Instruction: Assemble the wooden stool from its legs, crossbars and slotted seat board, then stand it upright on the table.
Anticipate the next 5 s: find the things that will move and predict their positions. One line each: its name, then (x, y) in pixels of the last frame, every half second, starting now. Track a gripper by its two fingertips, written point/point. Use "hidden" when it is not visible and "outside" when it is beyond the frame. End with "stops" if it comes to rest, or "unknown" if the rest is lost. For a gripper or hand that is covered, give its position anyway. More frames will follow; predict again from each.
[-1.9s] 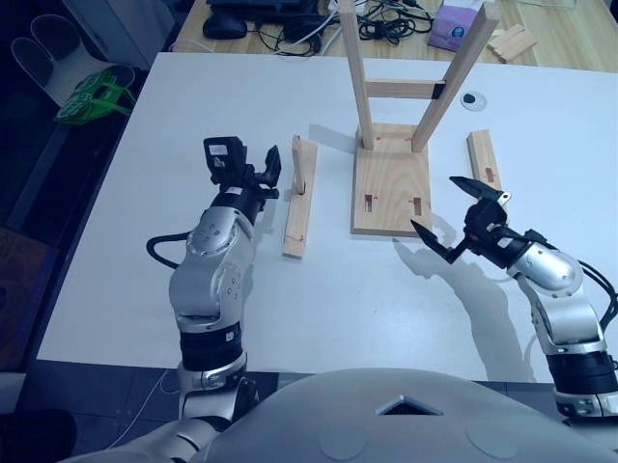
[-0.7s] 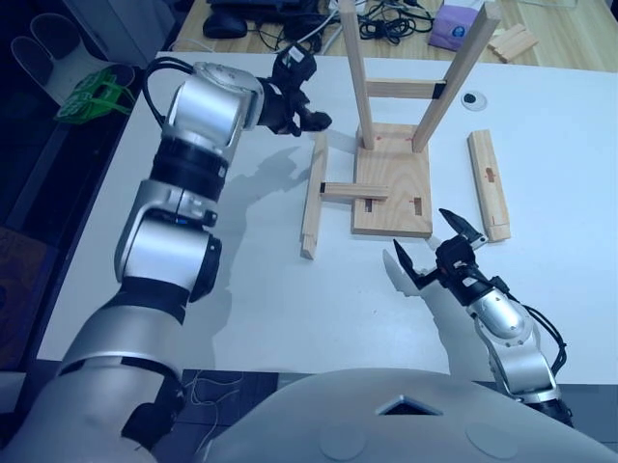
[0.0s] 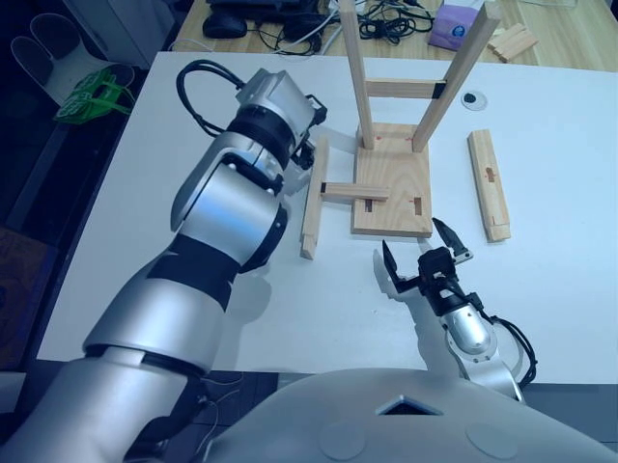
wooden leg with crossbar: (326, 194) (331, 196) (329, 195) (321, 193) (303, 158) (270, 74) (314, 29) (346, 24) (369, 31) (362, 41) (333, 46)
left gripper: (293, 150)/(325, 160) (313, 163)/(334, 170) (318, 166)/(336, 173) (315, 163)/(332, 172) (289, 125)/(308, 133) (228, 36)/(253, 38) (256, 0)/(287, 0) (285, 0)/(317, 0) (313, 0)/(345, 0) (313, 0)/(341, 0) (285, 4)/(313, 4)
right gripper: (382, 239)/(433, 218) (383, 243)/(433, 221) (385, 244)/(435, 223) (388, 244)/(438, 222) (389, 231)/(439, 202) (390, 197)/(437, 154) (326, 169)/(359, 109) (297, 170)/(320, 120) (310, 125)/(321, 103) (343, 119)/(345, 114) (384, 188)/(386, 184)

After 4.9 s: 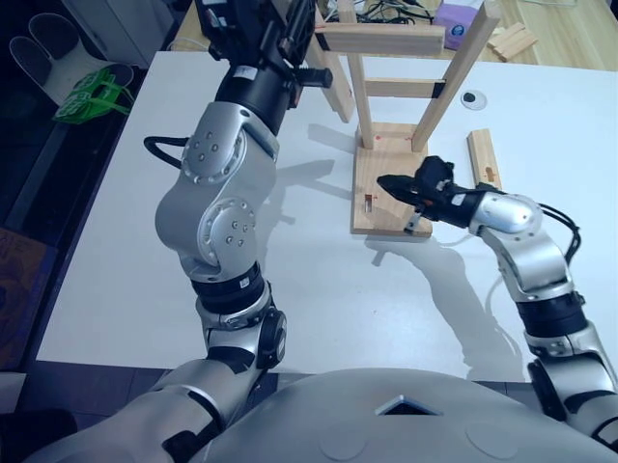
wooden seat board with two legs and crossbar: (401, 133) (397, 134) (391, 132) (388, 131) (390, 132) (394, 132) (397, 133) (398, 127) stops
wooden leg with crossbar: (334, 41) (328, 64) (327, 98) (327, 120) (332, 128) (340, 136) (349, 145) (347, 141) (346, 142) (339, 146) (339, 144)
left gripper: (285, 0)/(313, 0) (286, 19)/(312, 19) (292, 63)/(317, 63) (297, 94)/(321, 95) (304, 105)/(328, 105) (315, 115)/(338, 115) (327, 125)/(348, 125) (325, 123)/(348, 123) (323, 124)/(346, 123) (298, 118)/(351, 117) (225, 98)/(289, 87)
right gripper: (377, 181)/(379, 177) (412, 214)/(414, 210) (422, 221)/(423, 218) (426, 213)/(428, 209) (431, 211)/(433, 207) (429, 212)/(431, 208) (427, 214)/(429, 210) (427, 213)/(429, 209) (422, 219)/(424, 215) (416, 220)/(418, 216) (443, 206)/(452, 201)

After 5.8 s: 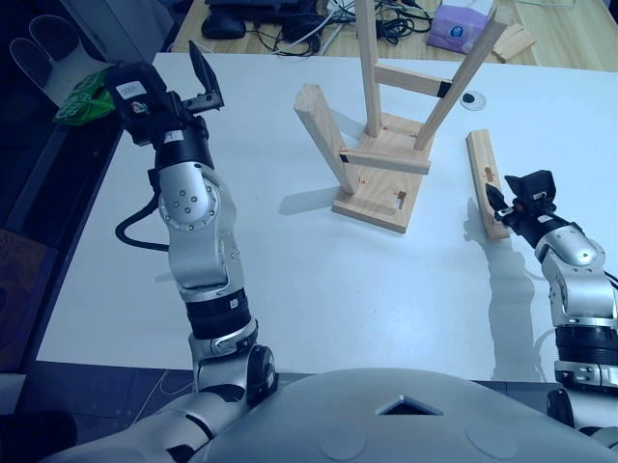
slotted wooden leg: (489, 185) (489, 185) (494, 183) (542, 137) (579, 56) (520, 16) (465, 13) (450, 12) (444, 9) (428, 30) (438, 57)
left gripper: (108, 68)/(190, 40) (96, 58)/(178, 21) (59, 32)/(143, 6) (14, 0)/(101, 0) outside (425, 0)/(459, 0) (439, 0)/(463, 0) (435, 0)/(456, 0) (425, 0)/(448, 0) (430, 8)/(448, 28) (438, 52)/(448, 87)
right gripper: (486, 183)/(505, 176) (480, 192)/(506, 189) (481, 194)/(508, 194) (527, 148)/(553, 152) (552, 63)/(591, 71) (477, 10)/(534, 12) (429, 9)/(487, 0) (418, 37)/(476, 12) (415, 68)/(472, 28) (470, 49)/(513, 14) (490, 39)/(522, 12)

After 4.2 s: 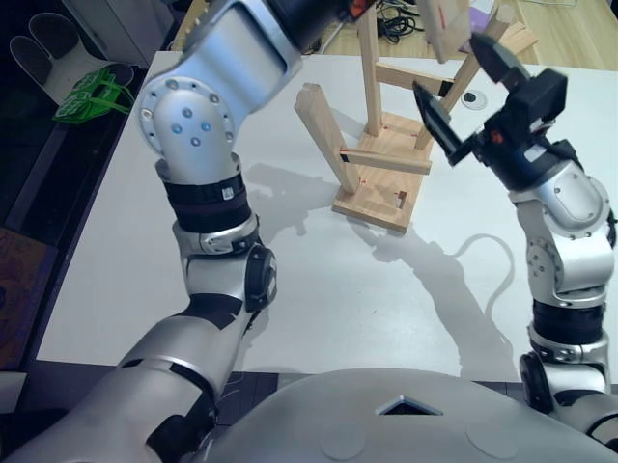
wooden seat board with two legs and crossbar: (399, 124) (399, 124) (399, 124) (399, 124) (399, 124) (399, 124) (399, 124) (408, 124) (415, 126) (416, 125) (414, 120)
wooden leg with crossbar: (339, 141) (339, 141) (339, 141) (339, 141) (339, 141) (339, 141) (350, 144) (387, 157) (416, 169) (431, 167) (443, 160)
slotted wooden leg: (441, 8) (419, 45) (450, 65) (467, 83) (473, 58) (470, 11) (528, 74) (539, 131) (537, 165) (539, 166) (540, 153)
left gripper: (421, 0)/(444, 0) (436, 14)/(450, 46) (439, 77)/(447, 114) (437, 118)/(442, 156) (434, 58)/(447, 117) outside (301, 85)/(349, 109) (328, 110)/(373, 133) (345, 127)/(389, 147) (330, 122)/(377, 137) (314, 121)/(363, 131)
right gripper: (413, 81)/(471, 34) (508, 27)/(541, 0) (478, 48)/(510, 19) (451, 69)/(475, 41) (502, 31)/(521, 20) outside (574, 69)/(588, 66) (566, 110)/(580, 109) (561, 147)/(574, 147) (560, 149)/(573, 149) (554, 135)/(566, 134)

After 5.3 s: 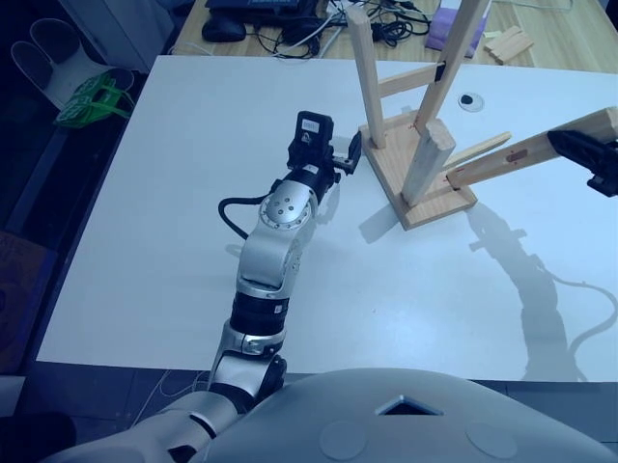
wooden seat board with two legs and crossbar: (412, 119) (411, 113) (410, 107) (408, 103) (405, 109) (402, 115) (397, 117) (390, 114) (382, 110) stops
wooden leg with crossbar: (436, 160) (431, 149) (426, 139) (421, 132) (418, 143) (415, 154) (411, 159) (404, 155) (398, 151) (405, 153) (413, 154)
slotted wooden leg: (536, 150) (531, 142) (527, 133) (522, 127) (516, 133) (510, 139) (503, 139) (495, 132) (488, 124) (490, 122) (492, 119)
left gripper: (312, 123)/(360, 131) (314, 125)/(362, 134) (316, 128)/(363, 137) (317, 131)/(363, 141) (315, 136)/(360, 144) (312, 140)/(356, 147) (315, 142)/(358, 149) (324, 139)/(366, 149) (334, 136)/(374, 149) (339, 141)/(378, 154) (344, 146)/(383, 160)
right gripper: (547, 133)/(560, 130) (542, 126)/(555, 122) (537, 119)/(550, 113) (531, 114)/(544, 107) (523, 119)/(536, 111) (515, 125)/(529, 116) (506, 124)/(520, 115) (495, 113)/(511, 105) (484, 102)/(501, 95) (502, 78)/(522, 76) (521, 54)/(543, 57)

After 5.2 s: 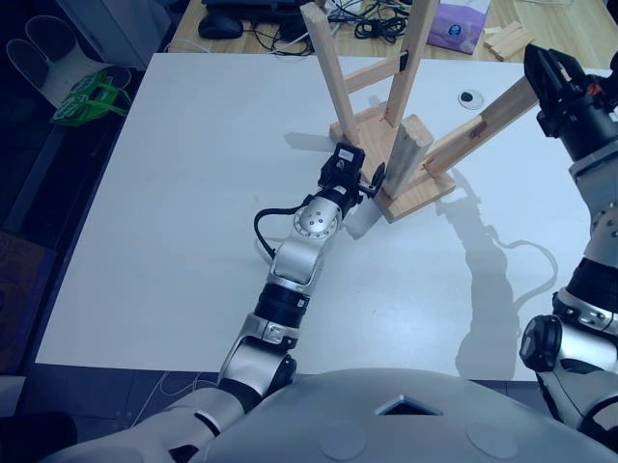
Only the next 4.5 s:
wooden leg with crossbar: (416, 154) (408, 152) (405, 150) (405, 152) (405, 154) (400, 155) (401, 155) (406, 155) stops
slotted wooden leg: (492, 118) (490, 119) (481, 119) (478, 122) (476, 124) (475, 123) (479, 121) (484, 117) (485, 115) (478, 120)
left gripper: (346, 148)/(384, 162) (342, 136)/(382, 150) (338, 138)/(379, 150) (337, 139)/(378, 152) (337, 140)/(378, 153) (335, 139)/(375, 153) (337, 139)/(377, 153) (340, 141)/(380, 155) (340, 143)/(380, 157) (339, 138)/(380, 150)
right gripper: (528, 44)/(551, 49) (522, 53)/(542, 54) (502, 53)/(524, 50) (500, 56)/(522, 54) (498, 60)/(519, 58) (494, 61)/(518, 58) (483, 85)/(511, 82) (490, 70)/(525, 68) (518, 20)/(554, 19) (413, 157)/(422, 149)

